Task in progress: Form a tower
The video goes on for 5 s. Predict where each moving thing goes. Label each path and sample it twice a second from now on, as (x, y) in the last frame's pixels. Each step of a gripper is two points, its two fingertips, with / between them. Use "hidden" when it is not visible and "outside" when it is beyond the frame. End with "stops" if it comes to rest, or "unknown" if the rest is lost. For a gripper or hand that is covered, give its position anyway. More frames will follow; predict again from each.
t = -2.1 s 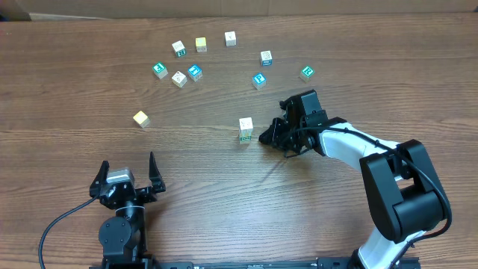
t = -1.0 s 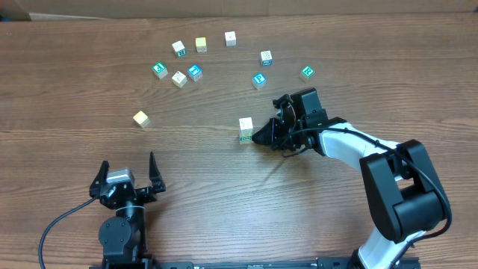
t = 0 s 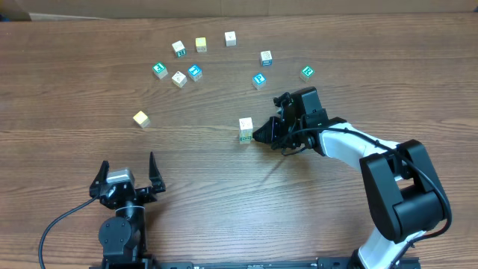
robot's right gripper: (256, 136)/(256, 136) (255, 137)/(255, 137) (255, 138)/(255, 138) (255, 138)/(255, 138) (254, 137)/(254, 137) (255, 136)/(255, 136) (259, 136)/(259, 136) (263, 135)/(263, 135) (265, 134)/(265, 134) (270, 122)/(270, 122) (270, 122)/(270, 122)

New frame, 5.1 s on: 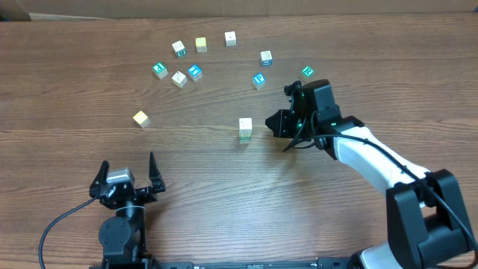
robot's right gripper: (268, 122)/(268, 122) (263, 122)/(263, 122) (259, 124)/(259, 124) (257, 122)/(257, 122) (255, 120)/(255, 120) (269, 129)/(269, 129) (256, 142)/(256, 142) (256, 141)/(256, 141) (254, 138)/(254, 138) stops

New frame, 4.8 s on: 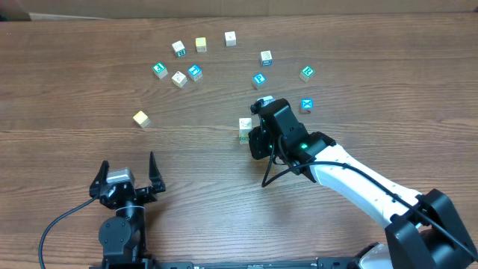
robot's right gripper: (253, 136)/(253, 136) (262, 138)/(262, 138) (277, 134)/(311, 133) (278, 136)/(312, 135) (287, 132)/(322, 131) (306, 132)/(341, 133) (321, 144)/(354, 146) (321, 165)/(353, 167) (327, 166)/(359, 170) (334, 154)/(368, 155) (330, 154)/(369, 147)

